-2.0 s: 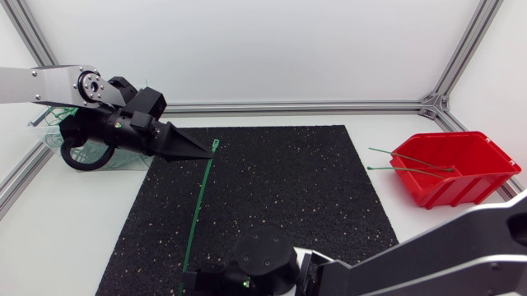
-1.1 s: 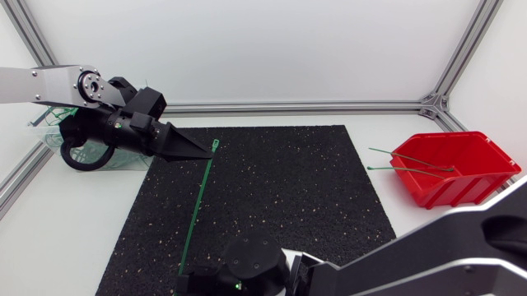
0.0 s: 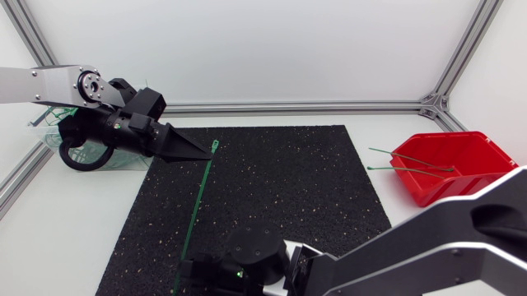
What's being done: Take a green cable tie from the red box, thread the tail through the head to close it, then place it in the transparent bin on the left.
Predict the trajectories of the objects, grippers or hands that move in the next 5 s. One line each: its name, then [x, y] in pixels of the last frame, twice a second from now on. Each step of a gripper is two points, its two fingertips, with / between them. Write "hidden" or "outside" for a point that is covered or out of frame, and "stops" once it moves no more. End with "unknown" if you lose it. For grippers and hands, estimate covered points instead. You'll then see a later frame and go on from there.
robot's right gripper: [189, 265]/[176, 264] [188, 239]/[173, 235] [176, 262]/[168, 261] [182, 278]/[180, 278] [187, 282]/[184, 282] [191, 283]/[183, 283] [184, 268]/[175, 267] [199, 264]/[185, 263] [193, 259]/[179, 257] [186, 260]/[171, 258] [187, 276]/[173, 275]

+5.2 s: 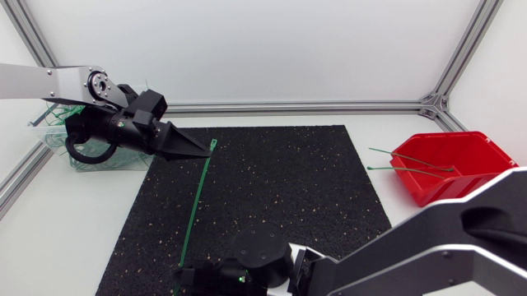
green cable tie: [194, 215] [193, 216] [194, 215] [198, 212] [200, 210] [199, 210] [200, 203] [206, 194] [197, 187] [196, 183] [198, 179]
robot's left gripper: [210, 157]/[210, 157] [210, 157]/[210, 157] [209, 159]/[209, 159] [207, 157]/[207, 157] [205, 161]/[205, 161] [203, 168]/[203, 168] [197, 171]/[197, 171] [198, 167]/[198, 167] [203, 162]/[203, 162] [205, 157]/[205, 157] [211, 153]/[211, 153]
robot's right gripper: [184, 274]/[171, 274] [175, 278]/[171, 278] [173, 279]/[172, 279] [175, 251]/[175, 251] [180, 243]/[180, 243] [184, 248]/[184, 248] [196, 223]/[196, 223] [203, 194]/[203, 194] [185, 205]/[185, 205] [180, 214]/[180, 214] [184, 205]/[184, 205]

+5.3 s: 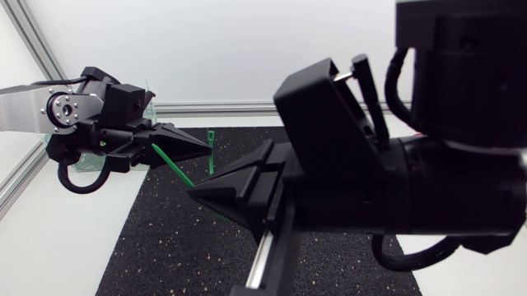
green cable tie: [199, 178] [205, 172] [210, 166] [211, 158] [216, 158] [220, 151] [224, 142] [229, 134] [235, 132] [241, 132] [247, 143]
robot's left gripper: [212, 155]/[212, 155] [213, 171]/[213, 171] [217, 176]/[217, 176] [225, 166]/[226, 166] [226, 154]/[226, 154] [234, 163]/[234, 163] [222, 139]/[222, 139] [211, 103]/[211, 103] [215, 106]/[215, 106] [228, 109]/[228, 109] [220, 111]/[220, 111]
robot's right gripper: [185, 194]/[185, 194] [188, 165]/[188, 165] [197, 156]/[197, 156] [197, 160]/[197, 160] [201, 158]/[201, 158] [213, 164]/[213, 164] [207, 140]/[207, 140] [214, 116]/[214, 116] [214, 105]/[214, 105] [213, 94]/[213, 94] [220, 94]/[220, 94]

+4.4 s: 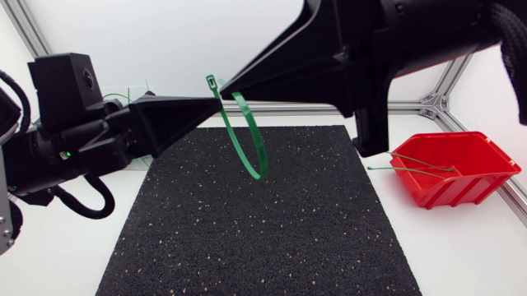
green cable tie: [240, 130] [245, 141] [259, 156] [254, 167] [241, 168] [238, 169] [240, 167] [239, 170] [238, 170] [235, 167] [232, 163]
robot's left gripper: [224, 106]/[224, 106] [219, 108]/[219, 108] [236, 128]/[236, 128] [240, 134]/[240, 134] [232, 136]/[232, 136] [226, 135]/[226, 135] [225, 137]/[225, 137] [226, 139]/[226, 139] [228, 142]/[228, 142] [224, 139]/[224, 139] [221, 137]/[221, 137]
robot's right gripper: [214, 94]/[214, 94] [217, 86]/[217, 86] [245, 131]/[245, 131] [216, 151]/[216, 151] [206, 145]/[206, 145] [204, 144]/[204, 144] [210, 132]/[210, 132] [211, 138]/[211, 138] [201, 143]/[201, 143] [213, 124]/[213, 124] [203, 119]/[203, 119]

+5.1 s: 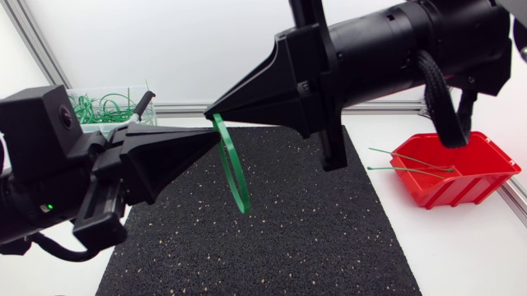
green cable tie: [231, 163] [228, 166] [225, 166] [224, 165] [226, 167] [228, 169] [230, 169] [230, 169] [230, 169] [225, 166] [212, 159]
robot's left gripper: [221, 137]/[221, 137] [220, 143]/[220, 143] [218, 143]/[218, 143] [216, 140]/[216, 140] [218, 143]/[218, 143] [221, 143]/[221, 143] [222, 142]/[222, 143] [223, 143]/[223, 144] [223, 143]/[223, 143] [220, 142]/[220, 142] [211, 143]/[211, 143]
robot's right gripper: [201, 114]/[201, 114] [199, 121]/[199, 121] [208, 120]/[208, 120] [205, 122]/[205, 122] [202, 124]/[206, 132] [203, 122]/[218, 147] [226, 116]/[240, 145] [221, 105]/[234, 130] [199, 110]/[210, 128] [206, 112]/[207, 114] [196, 127]/[196, 127]

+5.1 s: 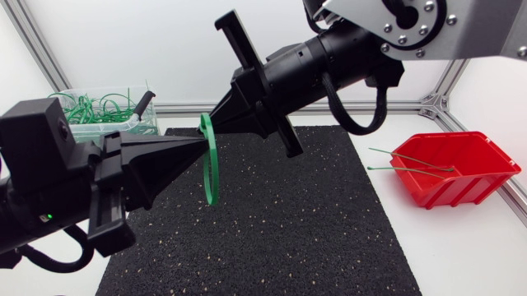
green cable tie: [210, 158] [209, 160] [215, 154] [137, 85] [58, 16] [88, 70] [112, 113] stops
robot's left gripper: [212, 146]/[212, 146] [212, 148]/[212, 149] [209, 131]/[209, 131] [160, 95]/[160, 95] [41, 11]/[42, 11] [89, 85]/[104, 88] [71, 73]/[110, 82] [67, 98]/[112, 111] [53, 127]/[105, 140] [49, 155]/[103, 164] [52, 173]/[104, 178]
robot's right gripper: [196, 131]/[196, 131] [200, 140]/[200, 140] [214, 143]/[237, 163] [272, 138]/[310, 155] [314, 130]/[357, 137] [325, 137]/[369, 144] [359, 125]/[405, 134] [424, 138]/[475, 146] [447, 157]/[502, 164] [427, 169]/[476, 172] [410, 179]/[457, 179]

